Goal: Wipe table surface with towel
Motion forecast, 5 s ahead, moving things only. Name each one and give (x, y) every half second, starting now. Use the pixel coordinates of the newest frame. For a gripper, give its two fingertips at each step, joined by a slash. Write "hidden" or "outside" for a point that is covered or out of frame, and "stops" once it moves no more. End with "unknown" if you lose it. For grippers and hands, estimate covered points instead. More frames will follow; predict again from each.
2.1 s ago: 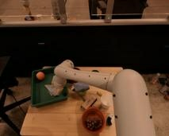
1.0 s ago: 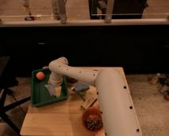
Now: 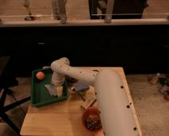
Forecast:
grey towel: (53, 90) (53, 91) (53, 91) (54, 91) (54, 91) (53, 90) (52, 89) (54, 90) (55, 92) (56, 93) (58, 94)
robot's right gripper: (58, 96)/(51, 85) (58, 97)/(52, 86) (56, 93)/(54, 90) (56, 92)/(55, 92) (56, 91)/(56, 91) (56, 90)/(55, 89) (54, 88)/(54, 87) (54, 87)/(53, 86) (53, 87)/(52, 86) (52, 86)/(52, 86) (54, 88)/(53, 87)

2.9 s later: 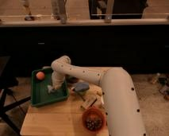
grey towel: (52, 89) (53, 90) (55, 91) (56, 93) (57, 94) (59, 95) (60, 96) (61, 97) (63, 99) (64, 100) (65, 101)
robot's right gripper: (55, 88)/(54, 88) (54, 87)/(54, 87) (53, 87)/(52, 86) (52, 87)/(52, 86) (54, 88)/(53, 87) (55, 90)/(54, 89) (57, 92)/(57, 91) (61, 94)/(60, 93) (64, 96)/(64, 95) (67, 99)/(67, 98) (70, 101)/(69, 100)

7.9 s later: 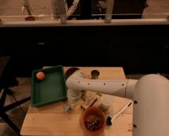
grey towel: (68, 108) (68, 108) (68, 109) (67, 110) (67, 111) (63, 113) (61, 116) (62, 119) stops
robot's right gripper: (71, 107)/(70, 106) (71, 108)/(70, 107) (71, 108)/(71, 107) (70, 109)/(70, 108) (70, 110)/(70, 109) (65, 111)/(64, 110) (63, 115)/(62, 115) (66, 118)/(65, 117) stops

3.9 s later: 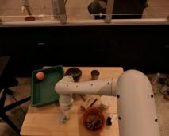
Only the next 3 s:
grey towel: (63, 119) (63, 119) (63, 119) (63, 119) (63, 119) (63, 119) (61, 115)
robot's right gripper: (66, 117)/(66, 117) (66, 117)/(66, 117) (66, 117)/(66, 117) (66, 117)/(66, 117) (66, 117)/(66, 117) (66, 117)/(66, 117) (65, 113)/(64, 112)

